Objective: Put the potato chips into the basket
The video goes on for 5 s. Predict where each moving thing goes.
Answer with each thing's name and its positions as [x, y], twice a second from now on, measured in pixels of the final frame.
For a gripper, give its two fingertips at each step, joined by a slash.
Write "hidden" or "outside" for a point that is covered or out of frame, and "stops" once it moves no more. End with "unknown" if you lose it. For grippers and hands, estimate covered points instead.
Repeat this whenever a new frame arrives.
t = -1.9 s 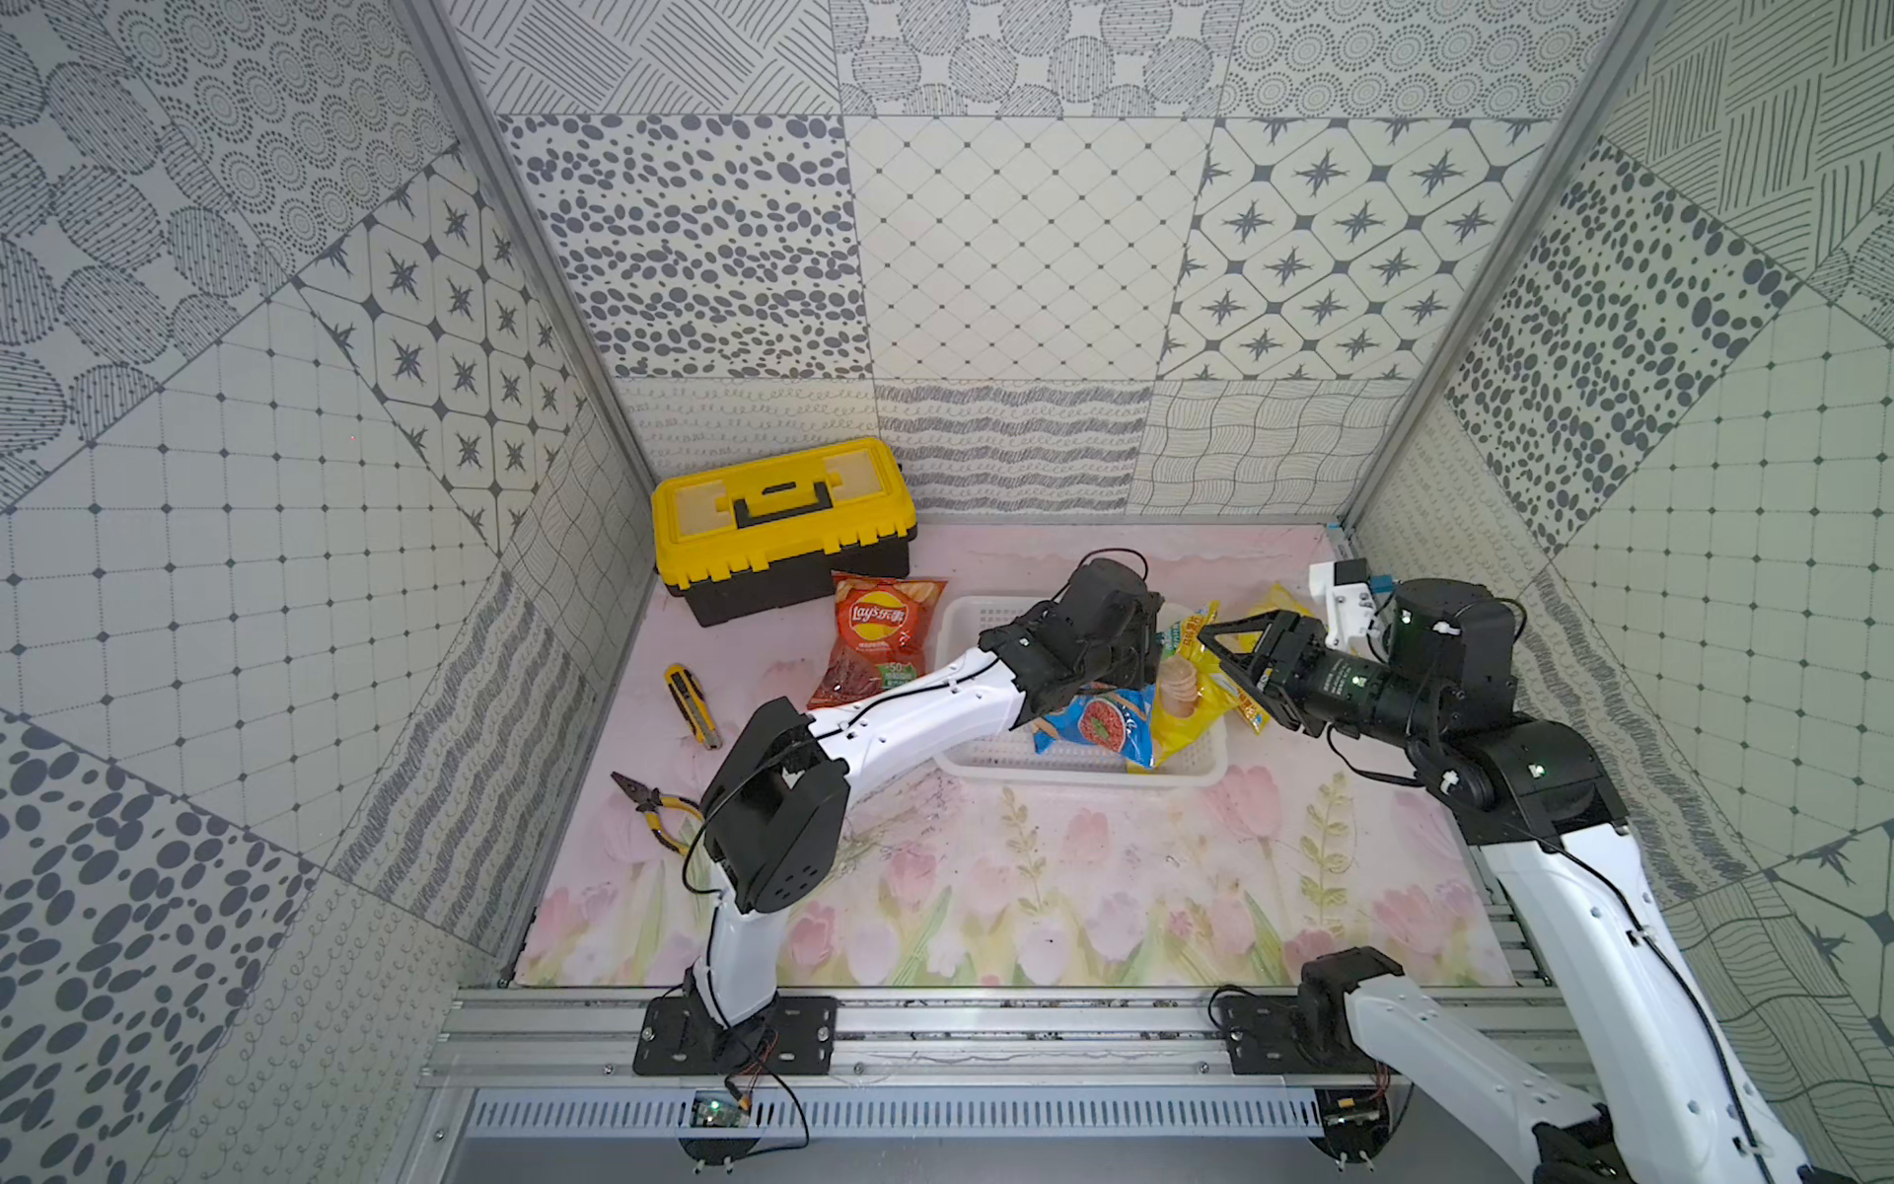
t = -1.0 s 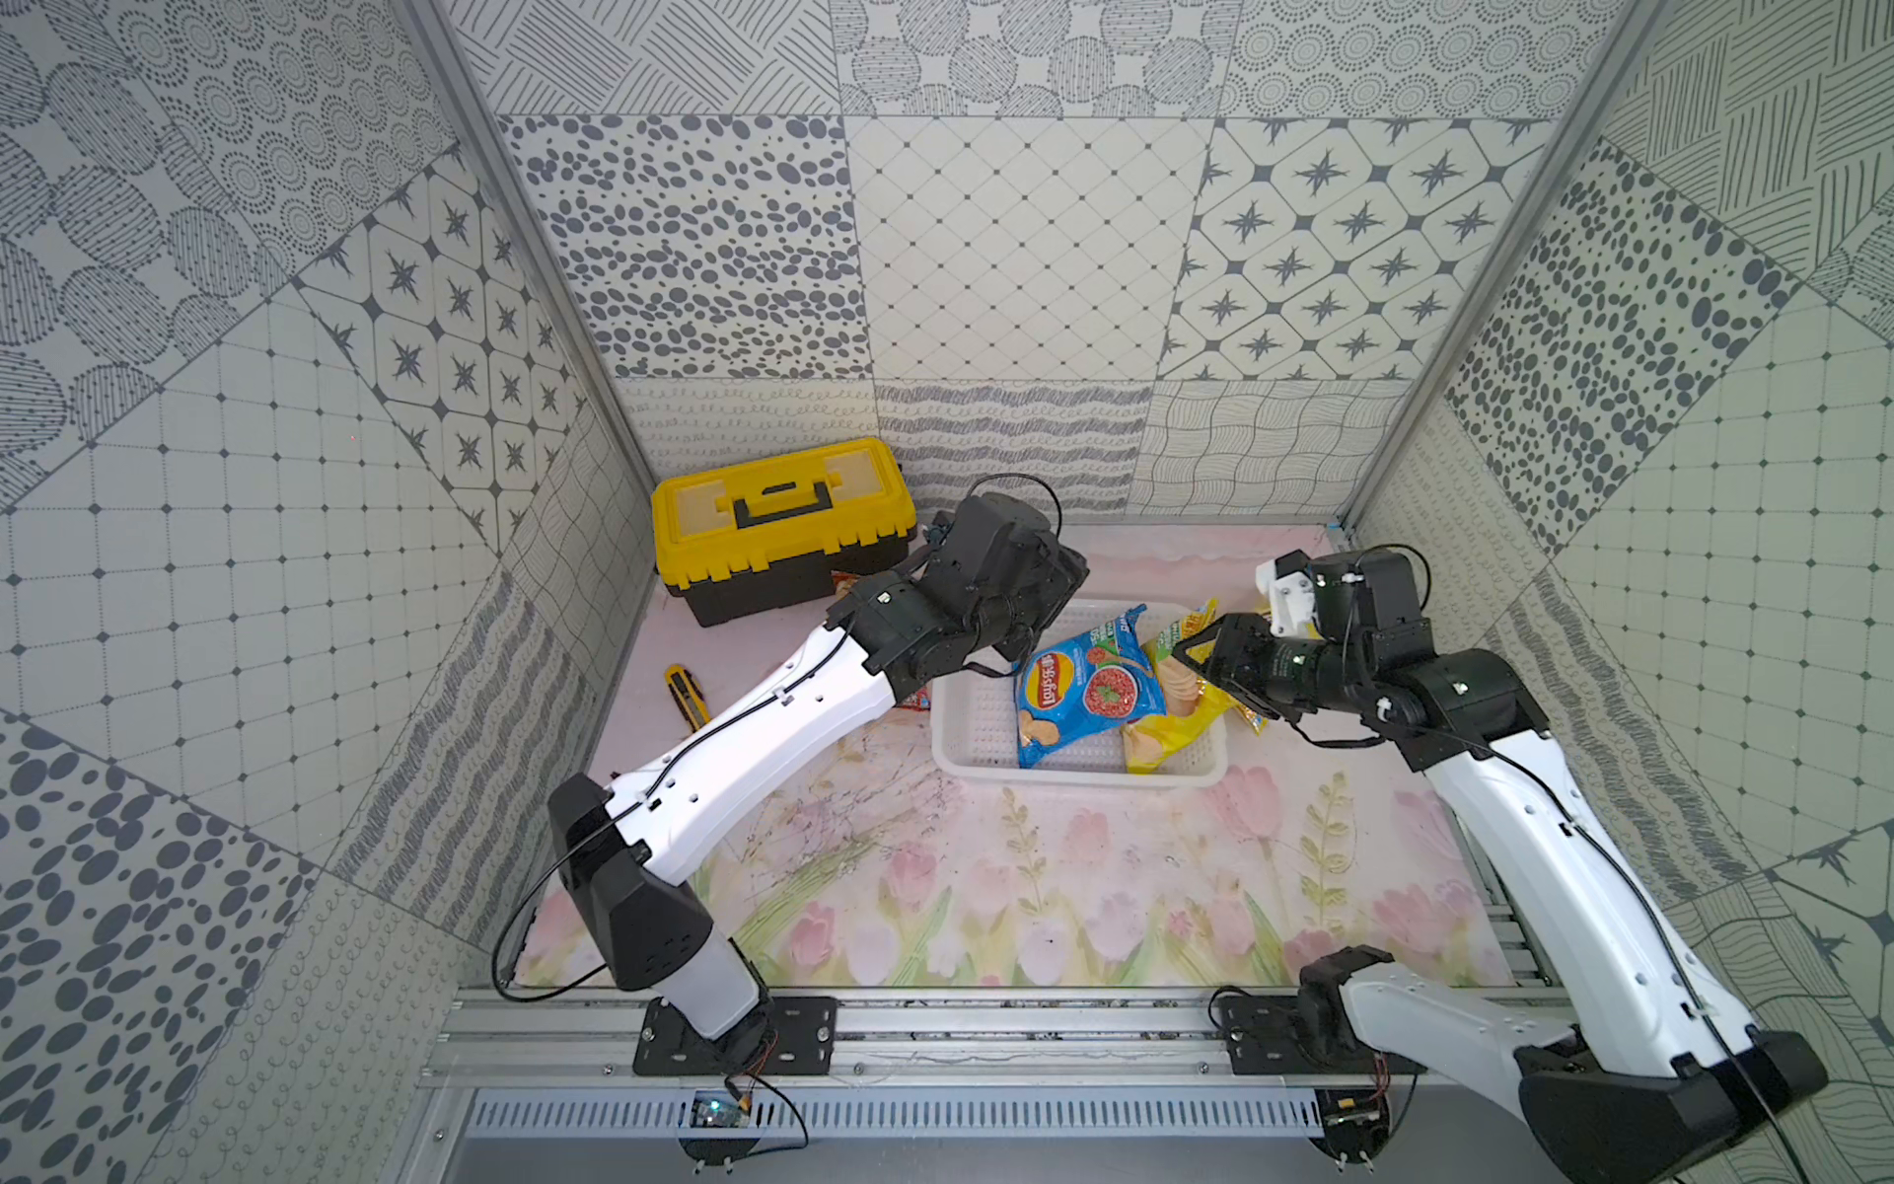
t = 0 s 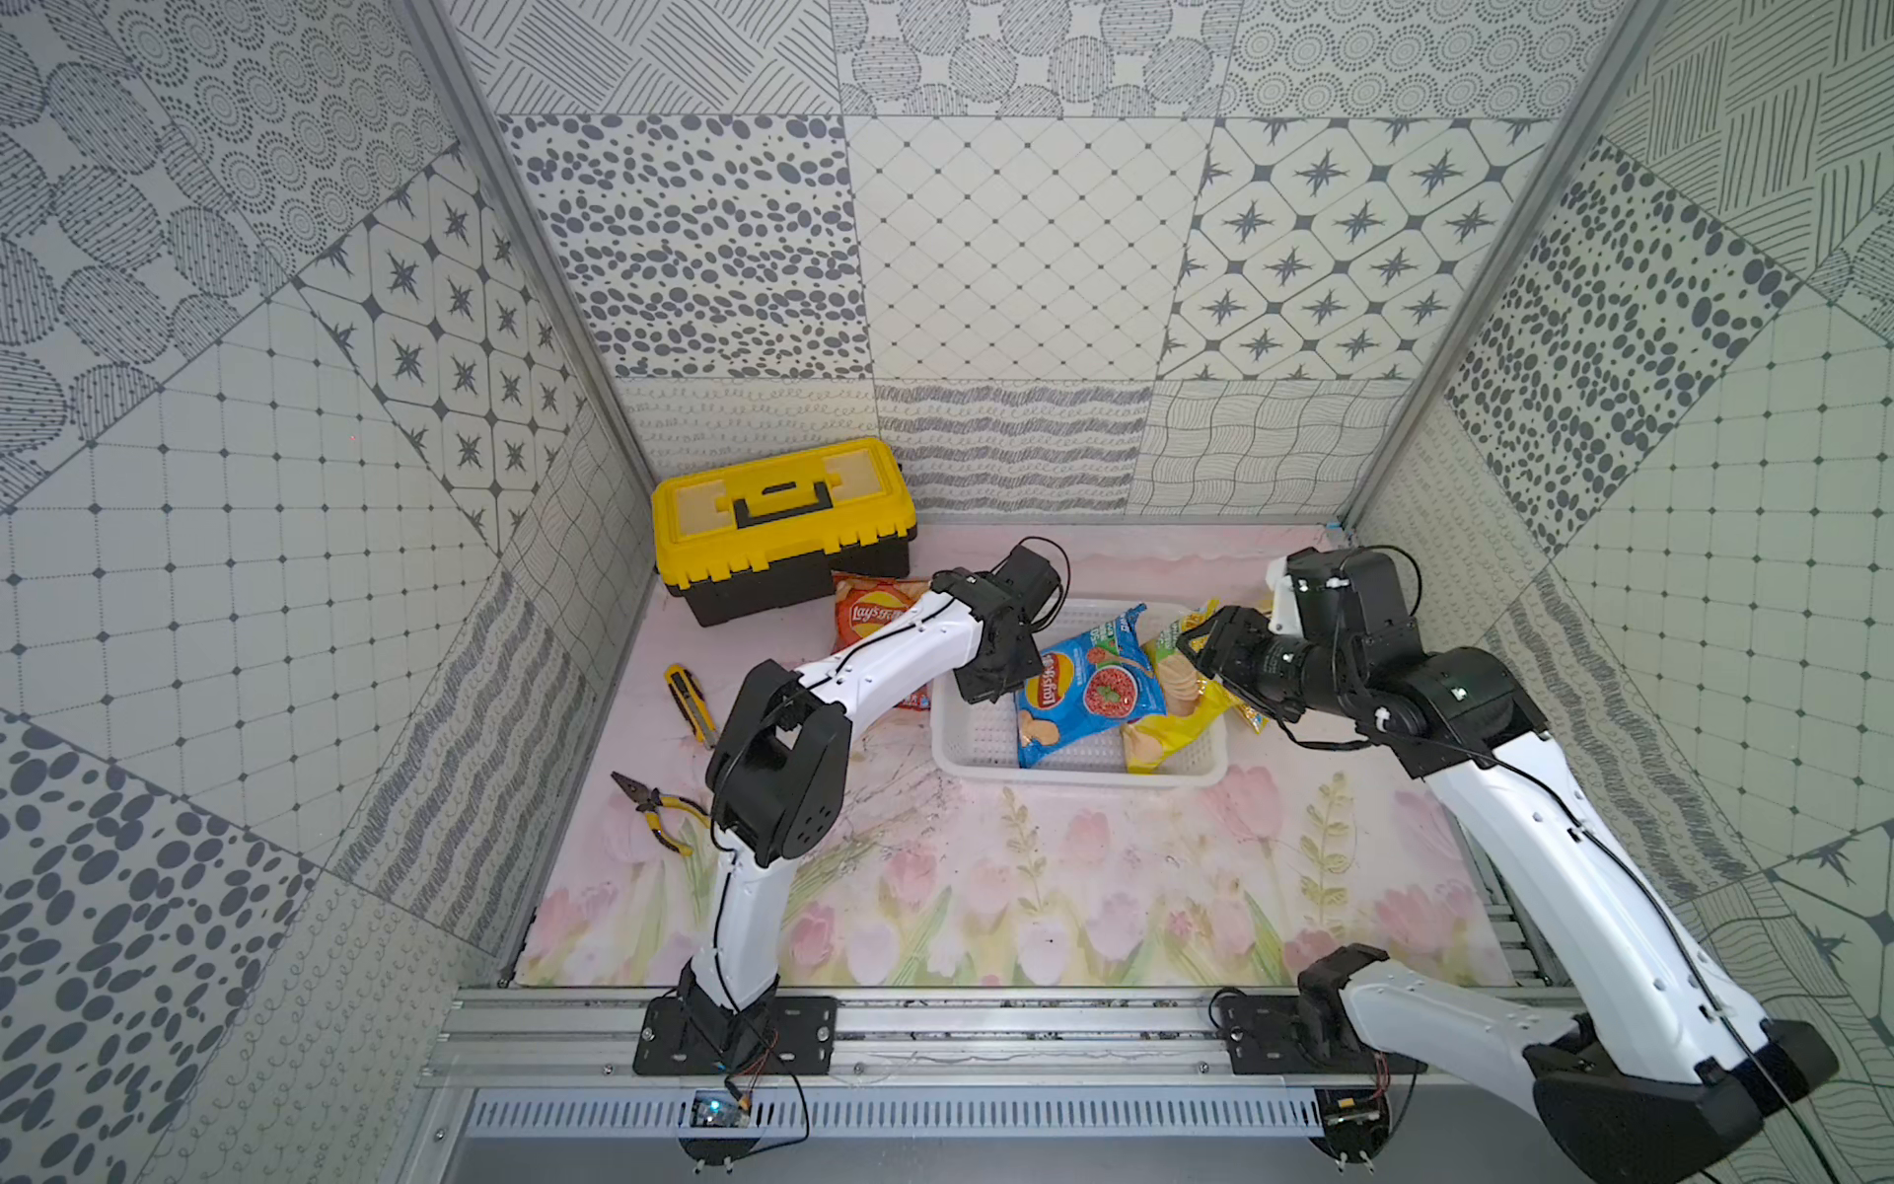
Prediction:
robot's left gripper: [1006, 685]/[1006, 685] [1015, 709]/[1015, 709] [1028, 721]/[1029, 721] [1051, 718]/[1052, 718] [1065, 713]/[1066, 713] [1056, 702]/[1058, 701] [1045, 690]/[1048, 688] [1023, 658]/[1033, 653] [981, 659]/[1010, 644] [945, 710]/[979, 690] [947, 712]/[981, 690]
robot's right gripper: [1181, 639]/[1218, 665] [1236, 637]/[1262, 674] [1225, 651]/[1246, 690] [1225, 654]/[1244, 692] [1225, 654]/[1245, 694] [1223, 648]/[1244, 689] [1260, 604]/[1279, 648] [1327, 595]/[1343, 647] [1368, 611]/[1370, 661] [1399, 614]/[1398, 655] [1367, 632]/[1370, 671]

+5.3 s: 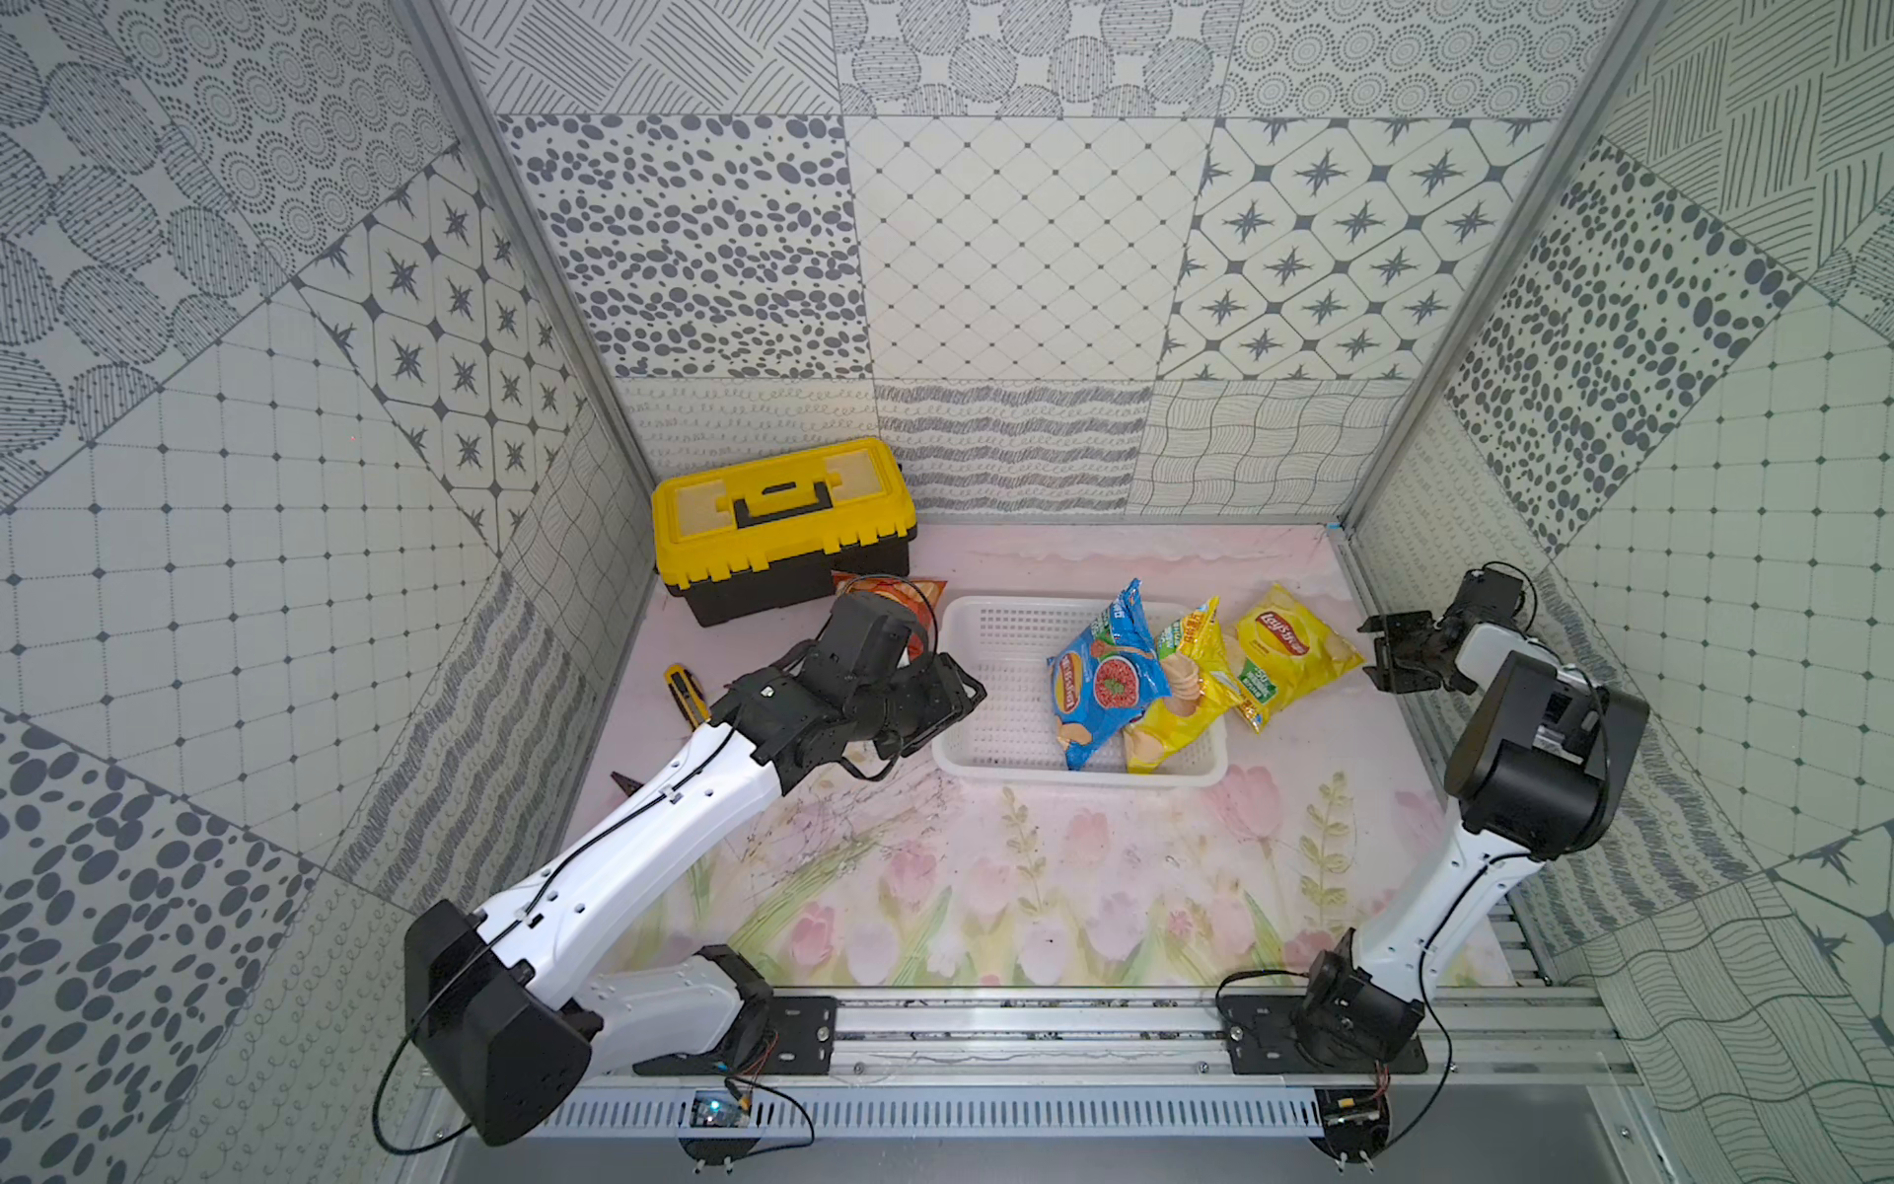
yellow Lay's chip bag: [1281, 651] [1279, 650] [1277, 649] [1275, 648] [1316, 669] [1345, 702] [1358, 756] [1358, 802] [1311, 819] [1264, 835] [1222, 828]
robot's left gripper: [949, 715]/[983, 691] [956, 716]/[988, 691] [960, 717]/[992, 692] [965, 718]/[996, 693] [974, 716]/[1004, 691] [981, 713]/[1011, 688] [985, 716]/[1015, 693] [985, 716]/[1015, 693] [982, 727]/[1011, 704] [979, 735]/[1009, 712] [1002, 666]/[1040, 653]
robot's right gripper: [1363, 629]/[1368, 666] [1347, 631]/[1350, 659] [1348, 642]/[1348, 644] [1352, 637]/[1352, 638] [1399, 613]/[1399, 614] [1444, 647]/[1443, 649] [1449, 692]/[1448, 694] [1452, 735]/[1451, 737] [1396, 750]/[1395, 752] [1340, 740]/[1339, 742] [1311, 701]/[1310, 703]

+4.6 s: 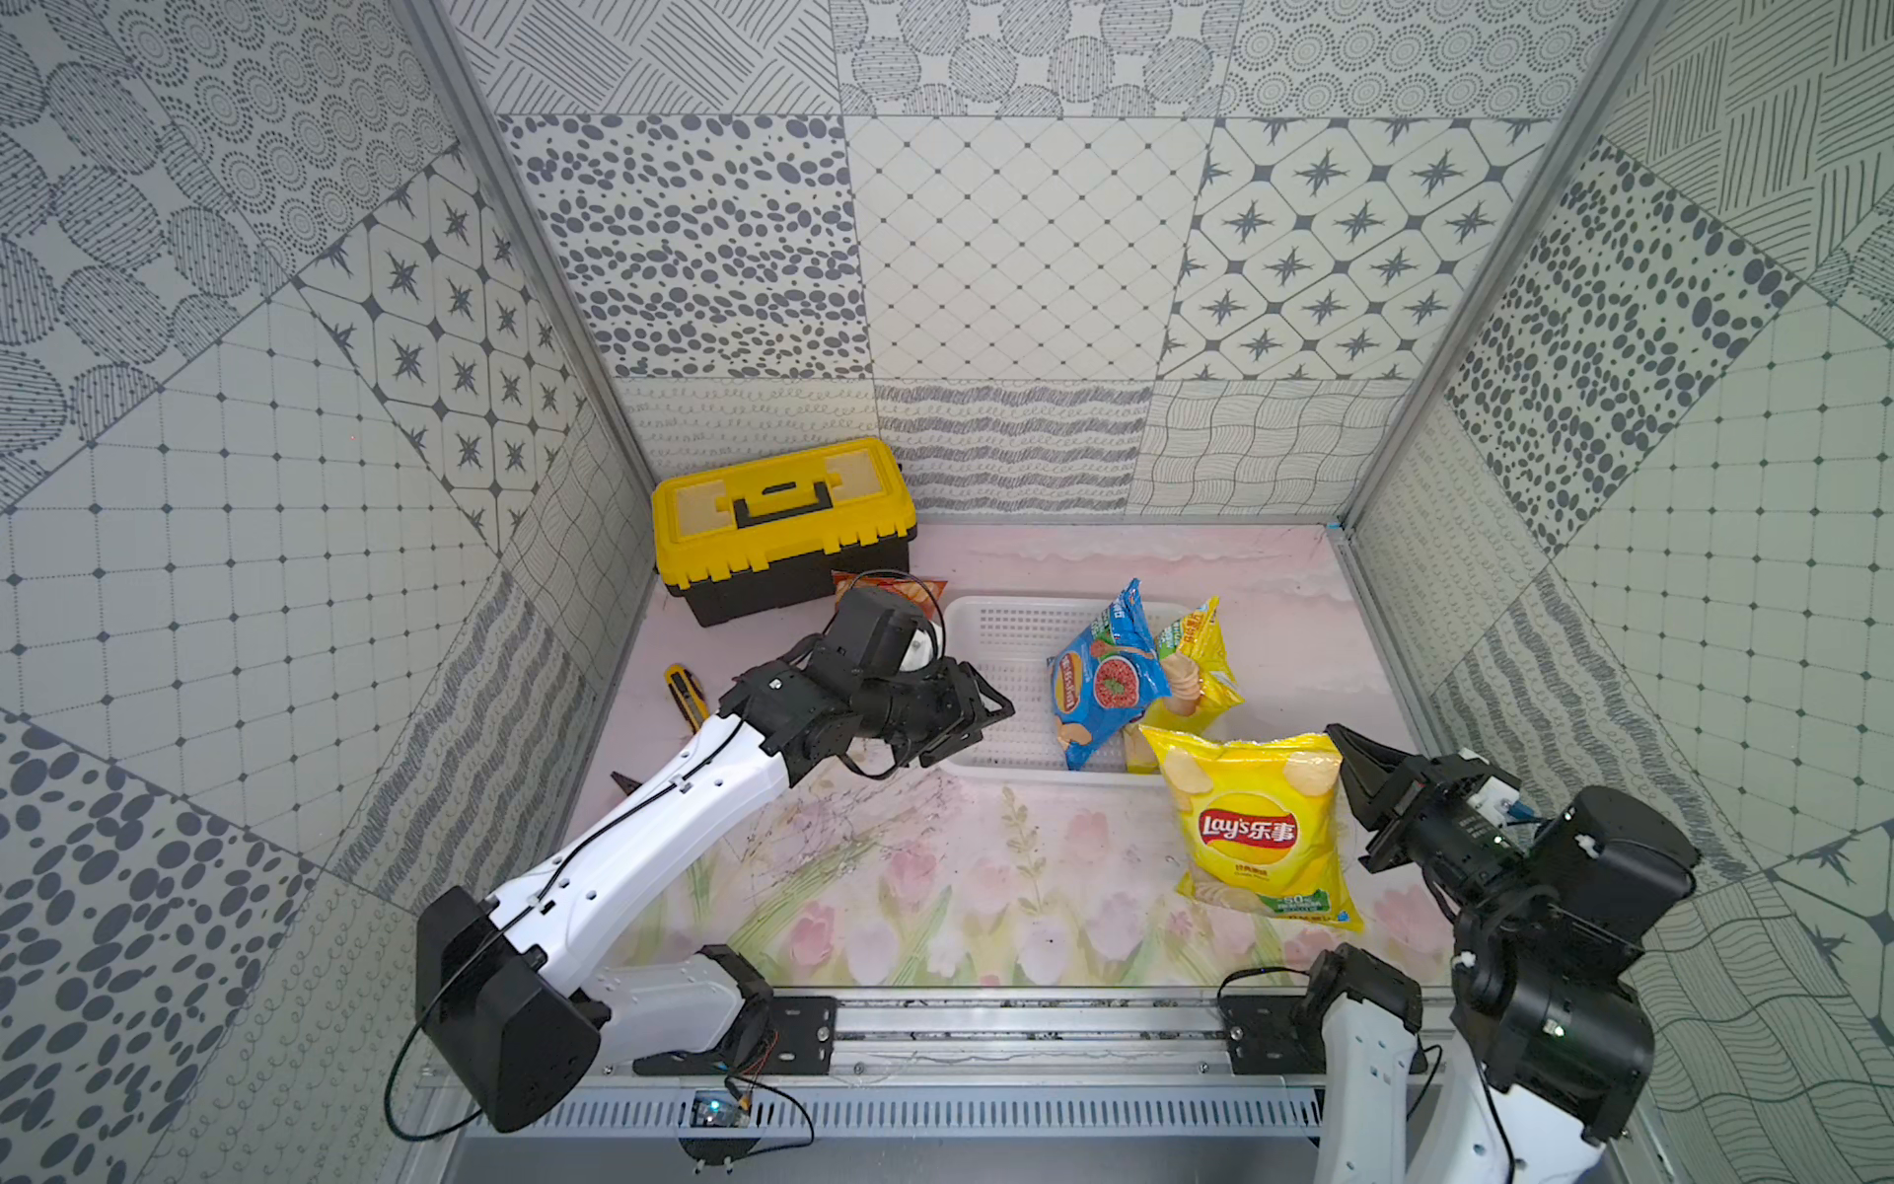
yellow Lay's chip bag: [1255, 823] [1214, 829] [1181, 825] [1181, 788] [1166, 793] [1148, 796] [1113, 793] [1000, 696] [1000, 684] [999, 678] [1011, 688]
robot's left gripper: [981, 732]/[1011, 709] [1016, 665]/[1057, 660] [1089, 726]/[1130, 774] [1098, 752]/[1136, 819] [1085, 750]/[1120, 812] [1094, 777]/[1098, 784] [1069, 773]/[1070, 774] [962, 688]/[963, 689] [997, 602]/[998, 602] [993, 620]/[993, 621] [1014, 640]/[1015, 640]
robot's right gripper: [1333, 727]/[1331, 729] [1294, 708]/[1293, 710] [1210, 707]/[1210, 709] [1171, 695]/[1171, 697] [1154, 694]/[1154, 696] [1148, 691]/[1148, 693] [1137, 655]/[1139, 685] [1164, 595]/[1163, 639] [1182, 600]/[1178, 643] [1188, 619]/[1184, 662] [1189, 630]/[1185, 673]

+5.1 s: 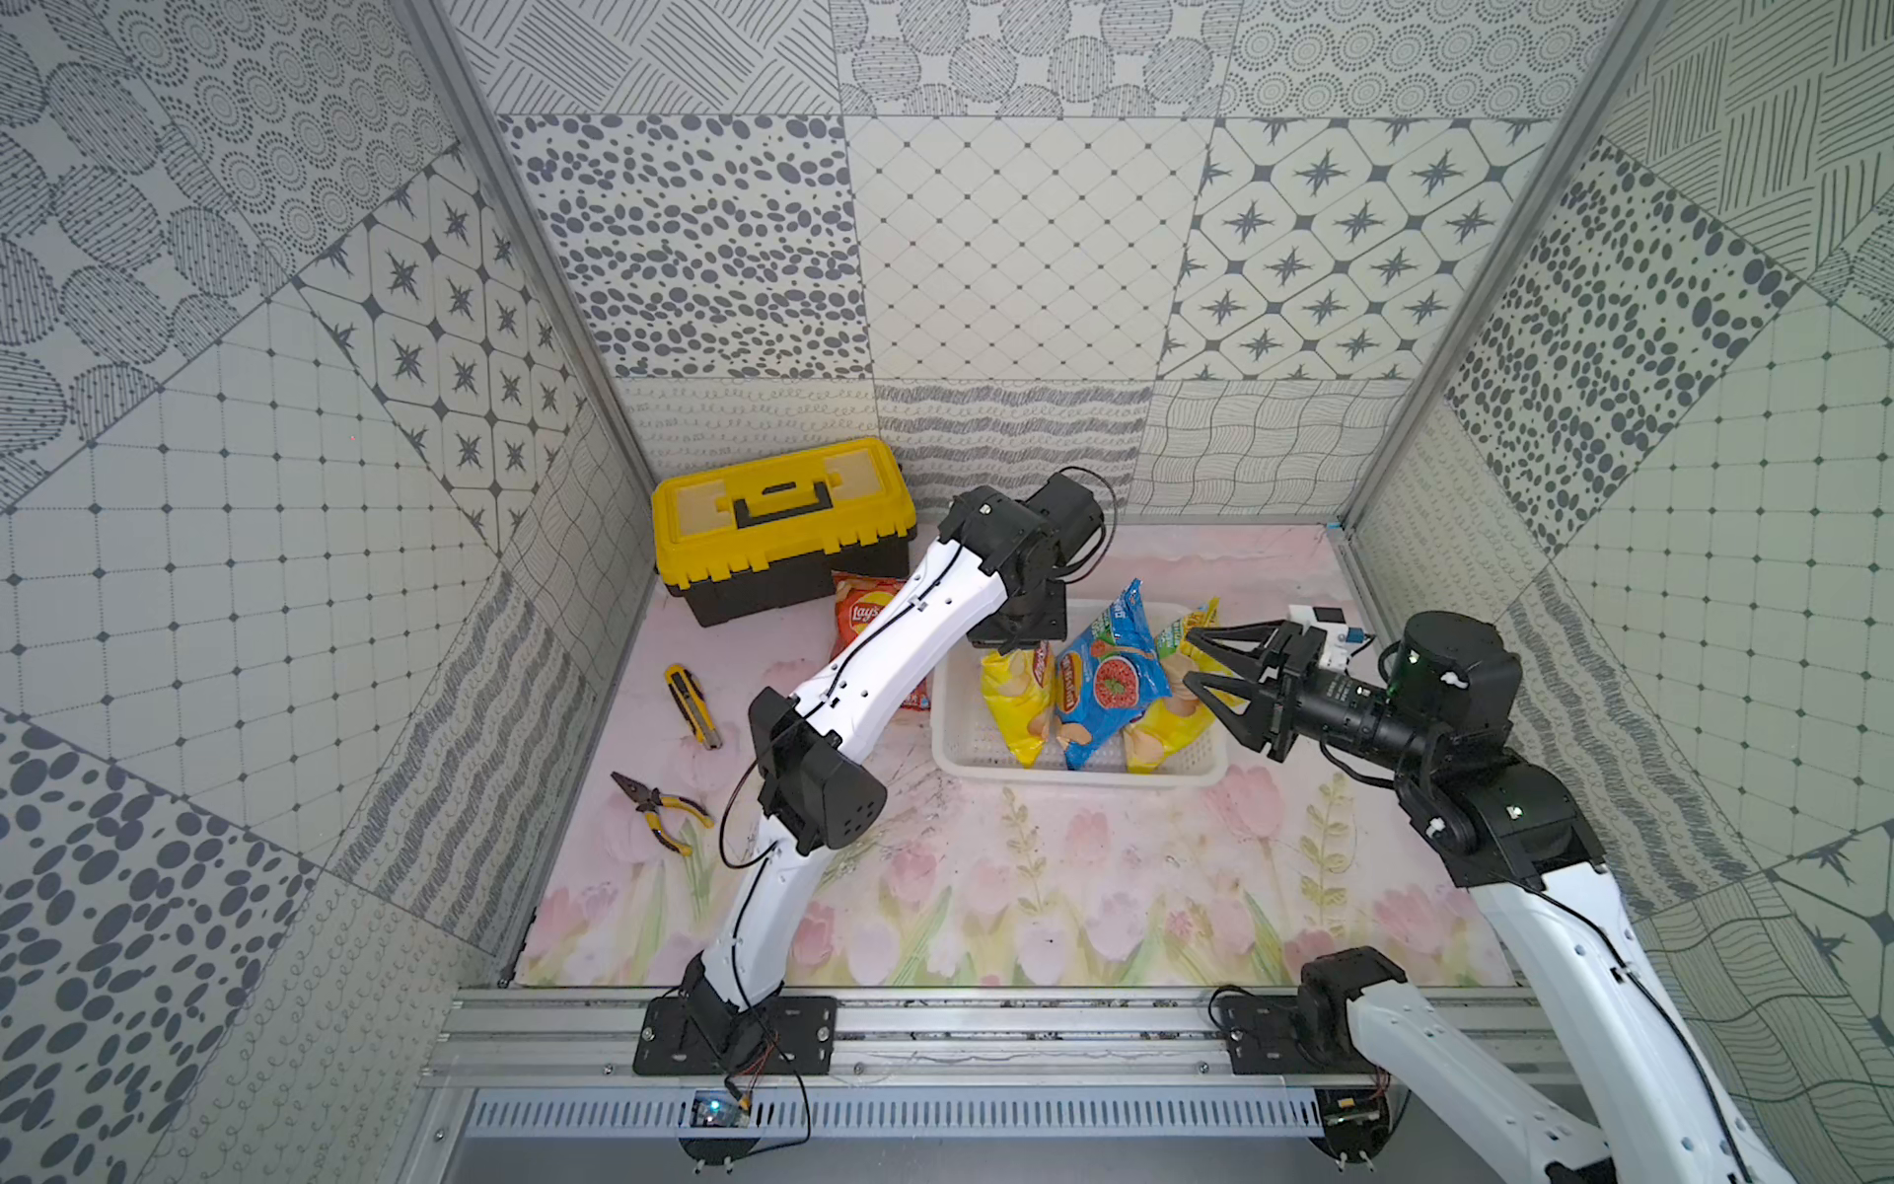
yellow Lay's chip bag: [1015, 690] [1033, 690] [1043, 692] [1049, 690] [1051, 680] [1052, 676] [1053, 673] [1056, 670] [1068, 667] stops
robot's left gripper: [1021, 641]/[1022, 641] [1050, 648]/[1066, 646] [1074, 653]/[1112, 645] [1117, 646]/[1154, 635] [1079, 585]/[1113, 575] [1002, 652]/[1013, 651] [978, 692]/[987, 692] [992, 718]/[1002, 718] [1011, 735]/[1022, 733] [1025, 734]/[1036, 731] [1009, 707]/[1019, 704]
robot's right gripper: [1191, 634]/[1187, 676] [1197, 633]/[1192, 676] [1205, 626]/[1198, 669] [1243, 616]/[1232, 660] [1233, 604]/[1223, 647] [1224, 605]/[1230, 641] [1215, 659]/[1237, 687] stops

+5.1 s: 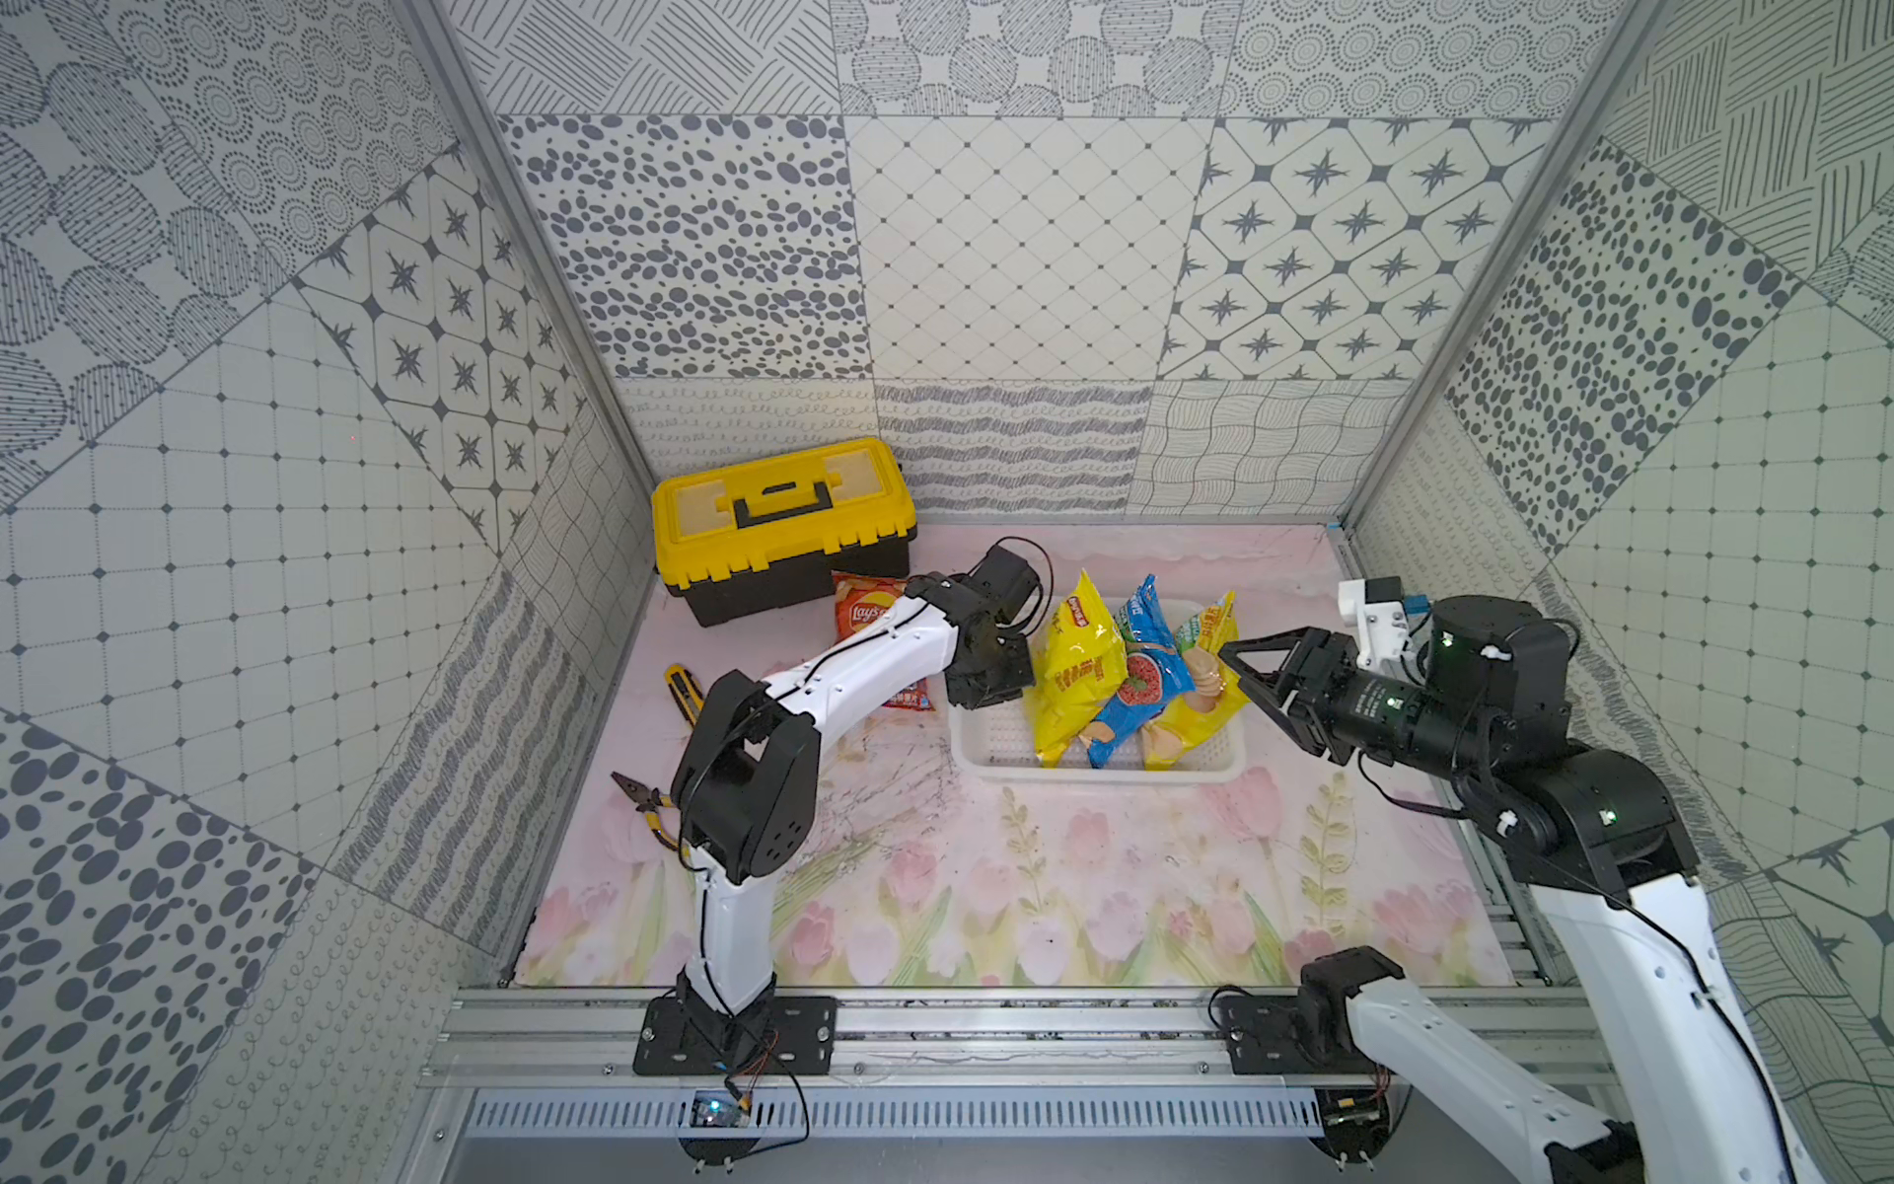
red chip bag: [879, 642] [879, 642] [879, 642] [879, 642] [883, 640] [891, 636] [898, 631] [896, 649] [871, 687] [841, 719] [861, 686]
robot's left gripper: [1005, 699]/[1015, 696] [904, 689]/[926, 675] [849, 759]/[868, 725] [851, 750]/[858, 720] [859, 717]/[862, 692] [861, 716]/[863, 694] [863, 705]/[863, 695] [853, 701]/[853, 700] [827, 705]/[827, 705] [809, 674]/[809, 674] [829, 644]/[830, 643]
robot's right gripper: [1222, 651]/[1239, 681] [1207, 639]/[1223, 669] [1127, 630]/[1148, 656] [1123, 627]/[1144, 652] [1109, 629]/[1131, 653] [1104, 619]/[1126, 644] [1107, 618]/[1127, 644] [1107, 619]/[1127, 644] [1097, 615]/[1116, 640] [1076, 621]/[1094, 645] [1082, 620]/[1100, 643]

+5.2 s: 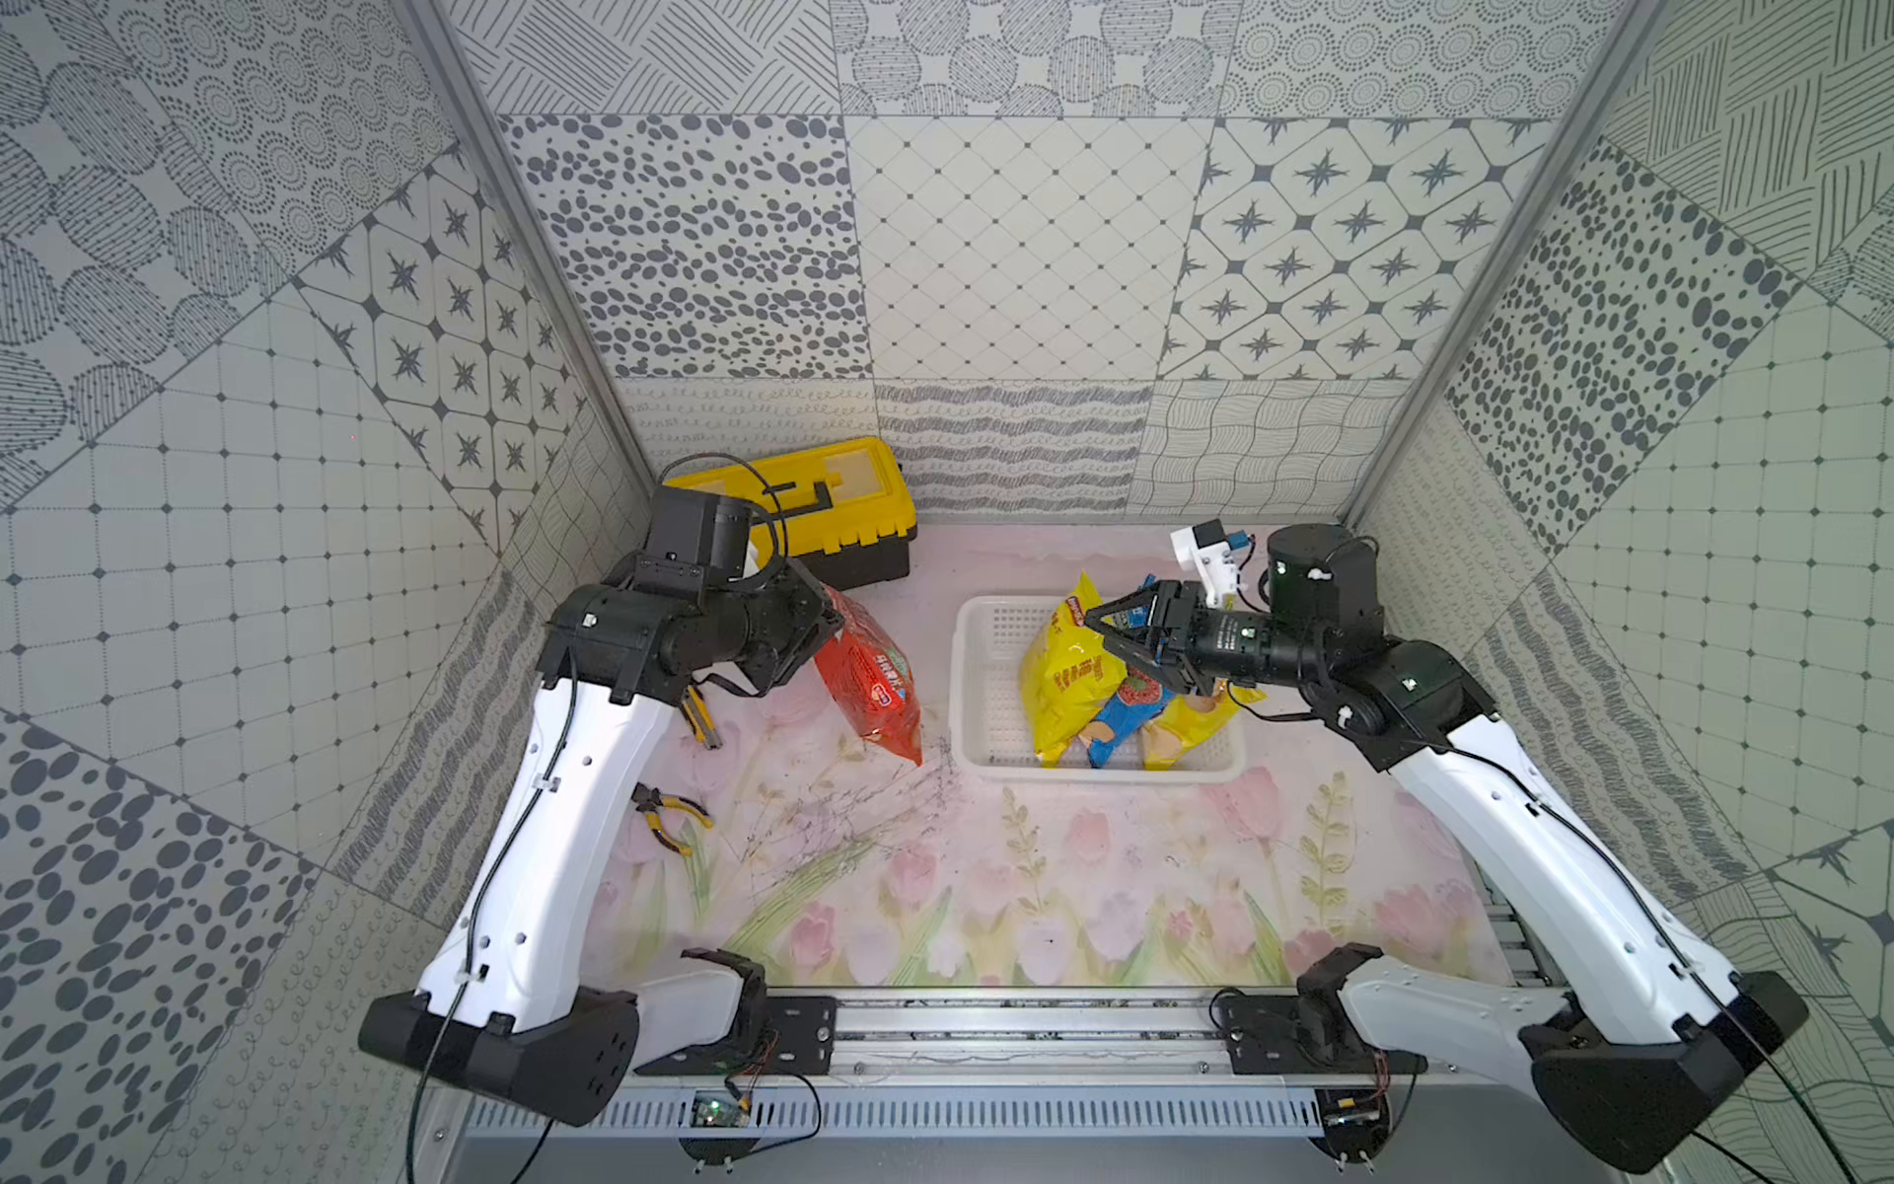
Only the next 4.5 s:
red chip bag: [867, 675] [920, 632] [971, 608] [992, 616] [998, 638] [1004, 660] [1000, 682] [997, 690] [997, 675] [997, 673]
robot's left gripper: [840, 620]/[840, 620] [890, 561]/[890, 560] [952, 538]/[953, 538] [995, 547]/[995, 547] [999, 578]/[999, 577] [999, 598]/[1000, 597] [998, 640]/[998, 639] [998, 669]/[999, 668] [1007, 628]/[1007, 628] [987, 621]/[1026, 578]
robot's right gripper: [1086, 619]/[1103, 643] [1087, 621]/[1105, 644] [1095, 620]/[1113, 643] [1109, 627]/[1126, 650] [1117, 630]/[1134, 653] [1117, 630]/[1134, 654] [1117, 632]/[1135, 656] [1116, 641]/[1135, 665] [1125, 650]/[1144, 674] [1134, 639]/[1156, 666]

